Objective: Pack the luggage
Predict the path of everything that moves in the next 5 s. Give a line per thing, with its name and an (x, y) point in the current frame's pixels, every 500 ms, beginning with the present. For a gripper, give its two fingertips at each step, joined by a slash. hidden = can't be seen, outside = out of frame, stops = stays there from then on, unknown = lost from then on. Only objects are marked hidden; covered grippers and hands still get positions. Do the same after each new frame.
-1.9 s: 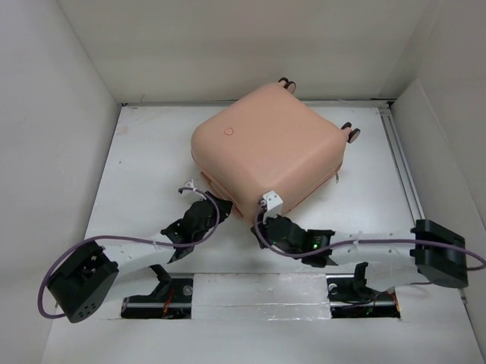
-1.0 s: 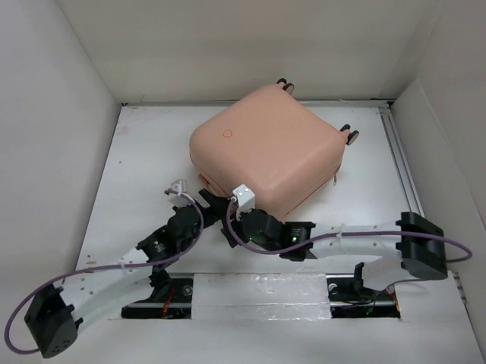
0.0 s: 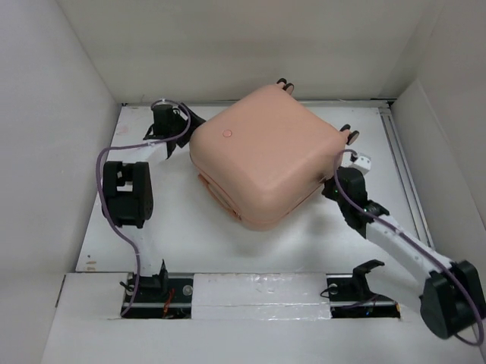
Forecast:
pink wheeled suitcase: (266, 153) (247, 152) (248, 152) (248, 152) (248, 152) (251, 151) (272, 149) (279, 147) (281, 148) (281, 148) (282, 152)
robot's left gripper: (193, 135)/(205, 122) (174, 159)/(184, 146) (175, 179)/(186, 169) (178, 195)/(186, 188) (183, 194)/(189, 187) (188, 192)/(195, 186) (221, 197)/(229, 192) (226, 200)/(240, 192) (199, 124)/(211, 106) (211, 116)/(220, 97) (212, 112)/(214, 101)
robot's right gripper: (326, 182)/(326, 182) (309, 146)/(309, 146) (297, 106)/(304, 106) (288, 212)/(292, 210) (285, 204)/(291, 203) (287, 199)/(287, 199) (284, 207)/(284, 207) (255, 219)/(255, 219) (260, 221)/(260, 221) (260, 222)/(260, 222) (266, 226)/(266, 226)

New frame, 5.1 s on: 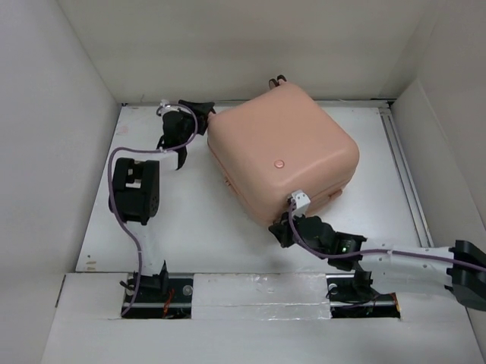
pink wheeled suitcase: (282, 152) (253, 148) (243, 161) (243, 158) (244, 154) (244, 149) stops
robot's left gripper: (209, 115)/(212, 104) (175, 162)/(177, 152) (155, 174)/(160, 163) (162, 164)/(168, 153) (164, 169)/(169, 158) (173, 163)/(183, 154) (200, 107)/(211, 101) (270, 205)/(275, 207) (277, 207)/(283, 209) (293, 206)/(298, 207) (262, 205)/(282, 208)
robot's right gripper: (269, 227)/(269, 227) (297, 206)/(297, 206) (281, 227)/(281, 227) (300, 195)/(300, 195) (293, 219)/(293, 219) (295, 201)/(295, 201) (296, 197)/(296, 197) (298, 195)/(298, 195) (304, 201)/(304, 201) (298, 208)/(298, 208) (292, 206)/(292, 206)

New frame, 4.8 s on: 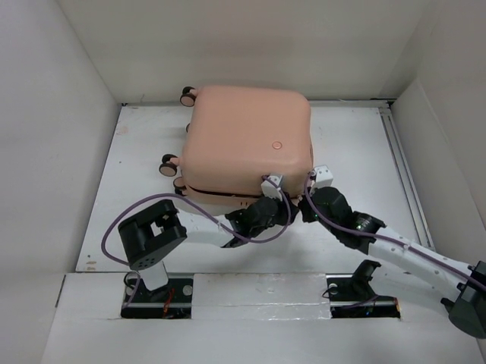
pink wheeled suitcase: (245, 147) (245, 147) (244, 146) (244, 146) (249, 144) (258, 140) (261, 144) (268, 147) (280, 143) (283, 142) (284, 142)
robot's left gripper: (291, 205)/(298, 207) (220, 184)/(241, 176) (147, 174)/(153, 150) (163, 159)/(167, 140) (165, 157)/(170, 145) (193, 168)/(200, 159) (192, 167)/(200, 157) (194, 175)/(204, 166) (226, 176)/(238, 171) (215, 168)/(234, 157) (188, 145)/(197, 127)
robot's right gripper: (297, 205)/(297, 205) (292, 206)/(292, 206) (291, 206)/(291, 206) (290, 206)/(290, 206) (294, 200)/(294, 200) (306, 191)/(306, 191) (302, 193)/(302, 193) (260, 210)/(260, 210) (242, 208)/(242, 208) (254, 207)/(254, 207) (257, 209)/(257, 209)

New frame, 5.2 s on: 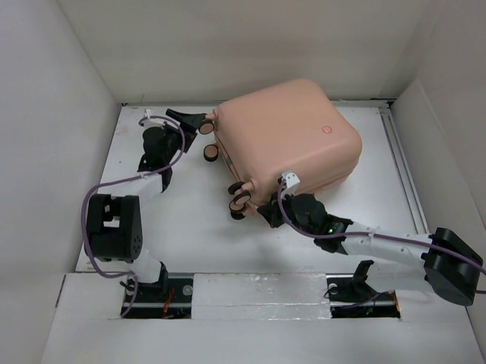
pink wheeled suitcase: (284, 142) (284, 142) (284, 142) (290, 137) (294, 133) stops
robot's left gripper: (194, 133)/(202, 115) (202, 126)/(208, 110) (208, 120)/(209, 109) (197, 144)/(197, 143) (193, 154)/(199, 146) (207, 140)/(214, 124) (213, 129)/(215, 116) (214, 122)/(216, 110) stops
robot's right gripper: (257, 209)/(257, 209) (257, 209)/(257, 209) (258, 210)/(258, 210) (277, 201)/(277, 201) (299, 195)/(299, 195) (300, 197)/(300, 197) (293, 201)/(297, 199) (290, 196)/(297, 195) (282, 190)/(290, 188) (282, 197)/(292, 197) (279, 194)/(284, 194)

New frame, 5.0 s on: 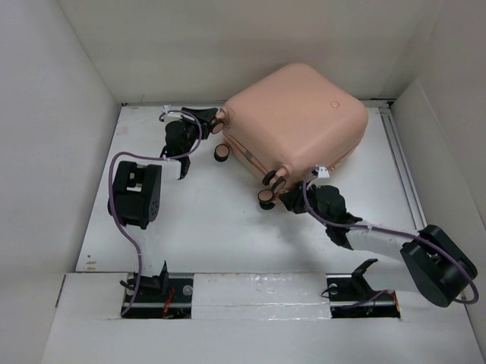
pink wheeled suitcase: (292, 131) (289, 134) (282, 143) (277, 138) (286, 138) (288, 137) (285, 139) (281, 139) stops
robot's left gripper: (214, 118)/(216, 110) (212, 125)/(215, 117) (207, 157)/(211, 149) (203, 162)/(208, 154) (252, 188)/(259, 185) (255, 189)/(262, 187) (241, 185)/(248, 182) (238, 184)/(245, 181) (240, 184)/(247, 181) (252, 184)/(259, 182) (236, 183)/(243, 180)
robot's right gripper: (280, 194)/(284, 194) (283, 197)/(283, 197) (296, 215)/(296, 215) (298, 199)/(298, 199) (286, 184)/(286, 184) (296, 189)/(296, 189) (319, 191)/(326, 193) (311, 191)/(319, 191) (309, 189)/(309, 189) (272, 211)/(272, 211) (306, 185)/(313, 185)

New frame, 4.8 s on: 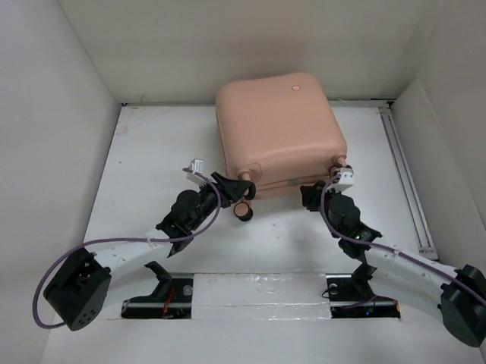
robot's left gripper: (241, 183)/(249, 181) (235, 183)/(243, 180) (235, 183)/(242, 180) (235, 183)/(242, 180) (240, 183)/(247, 180) (253, 188)/(259, 185) (252, 185)/(259, 182) (226, 179)/(230, 178) (244, 208)/(252, 208) (245, 196)/(258, 195) (251, 192)/(253, 191)
robot's right gripper: (301, 186)/(307, 187) (306, 187)/(314, 188) (309, 190)/(319, 191) (311, 182)/(312, 182) (283, 191)/(283, 191) (248, 198)/(248, 198) (241, 204)/(248, 202) (249, 223)/(263, 217) (260, 203)/(282, 198) (255, 194)/(278, 188) (257, 189)/(279, 184)

